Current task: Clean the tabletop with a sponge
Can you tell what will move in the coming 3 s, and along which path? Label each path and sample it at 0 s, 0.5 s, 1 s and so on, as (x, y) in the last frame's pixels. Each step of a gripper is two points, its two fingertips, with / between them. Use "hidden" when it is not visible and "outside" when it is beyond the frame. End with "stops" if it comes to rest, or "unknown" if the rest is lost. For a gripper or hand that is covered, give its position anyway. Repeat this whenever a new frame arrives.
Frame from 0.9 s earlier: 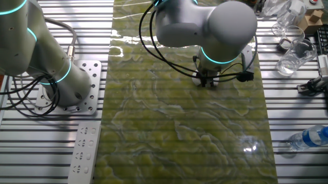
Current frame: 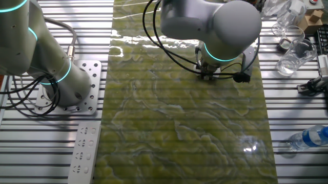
white sponge: (207, 72) (207, 70) (206, 69) (202, 72) (198, 76) stops
gripper: (204, 70)/(204, 71) (204, 68)/(204, 69) (203, 67)/(203, 71) (200, 69)/(202, 76) (199, 62)/(204, 81) (197, 61)/(203, 78) (199, 68)/(201, 72)

